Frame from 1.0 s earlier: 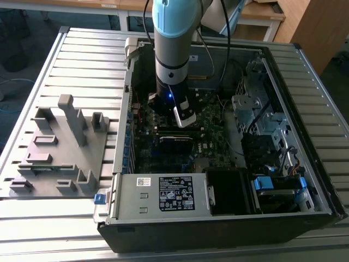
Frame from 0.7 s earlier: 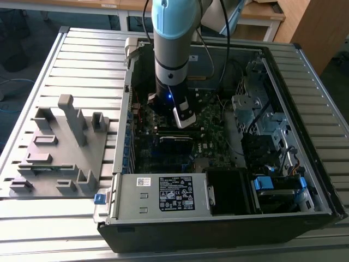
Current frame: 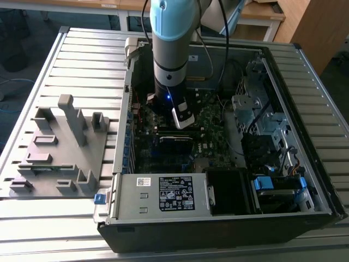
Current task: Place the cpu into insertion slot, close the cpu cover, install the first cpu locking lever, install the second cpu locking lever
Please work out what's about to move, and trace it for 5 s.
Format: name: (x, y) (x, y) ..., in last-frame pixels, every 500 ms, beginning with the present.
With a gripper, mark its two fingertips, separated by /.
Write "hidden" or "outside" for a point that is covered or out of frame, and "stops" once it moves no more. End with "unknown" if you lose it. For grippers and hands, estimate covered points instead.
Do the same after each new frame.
robot gripper: (167, 123)/(170, 123) (167, 123)/(170, 123) (167, 123)/(170, 123) (167, 123)/(170, 123) (167, 123)/(170, 123) (167, 121)/(170, 121) (168, 120)/(170, 120) (168, 120)/(171, 120) (169, 119)/(172, 119) (171, 118)/(173, 118) (172, 117)/(175, 117)

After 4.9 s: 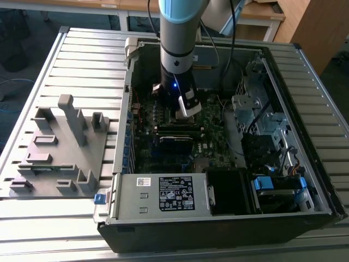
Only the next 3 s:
robot gripper: (172, 117)/(174, 117) (173, 116)/(176, 116) (175, 115)/(178, 115) (177, 114)/(179, 114) (180, 114)/(183, 114) stops

